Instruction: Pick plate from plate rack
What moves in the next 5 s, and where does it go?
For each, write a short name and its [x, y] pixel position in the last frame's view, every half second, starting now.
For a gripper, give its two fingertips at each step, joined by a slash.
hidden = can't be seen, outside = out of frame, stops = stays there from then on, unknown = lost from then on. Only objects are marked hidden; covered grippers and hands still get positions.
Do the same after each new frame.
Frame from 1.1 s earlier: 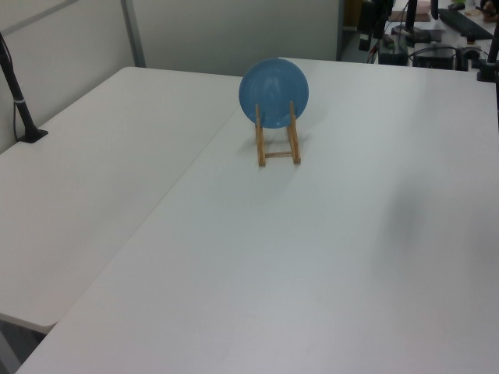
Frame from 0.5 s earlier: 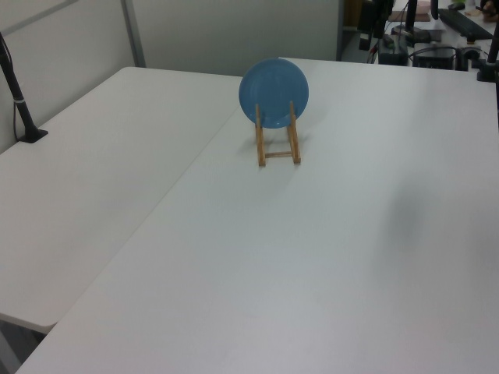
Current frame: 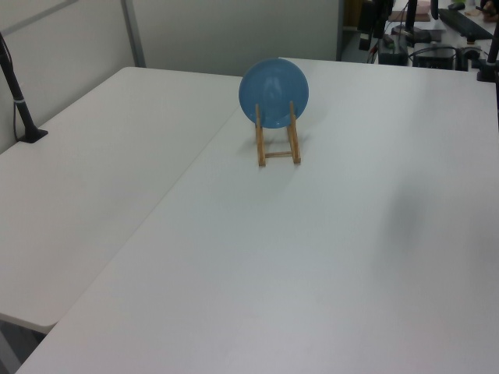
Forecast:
blue plate: [274, 93] [274, 93] [274, 93] [274, 93] [274, 93] [274, 93] [272, 90] [265, 77] [265, 52] [282, 52] [325, 69]
gripper: [377, 38]/[364, 50] [375, 36]/[370, 48] [344, 25]/[333, 39] [313, 46]/[293, 60] [311, 54]/[290, 66] [308, 65]/[288, 75] [299, 71]/[293, 74] [297, 69]/[295, 70] [297, 41]/[295, 42] [314, 39]/[312, 39] [361, 50]/[359, 51]

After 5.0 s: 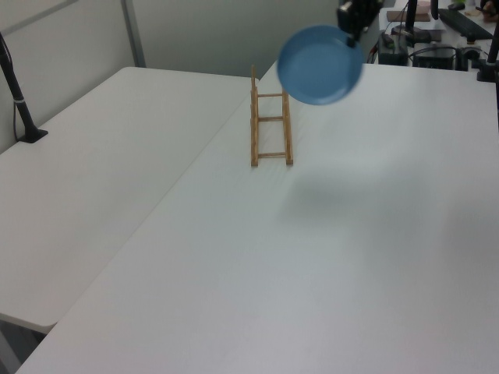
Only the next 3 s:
blue plate: [320, 65] [373, 112] [381, 144] [377, 166] [375, 176] stops
gripper: [355, 47]/[353, 48] [389, 89]/[388, 90] [392, 120]/[392, 121] [389, 141]/[388, 142] [388, 147]/[385, 151] [376, 100]/[364, 110] [381, 61]/[361, 70]

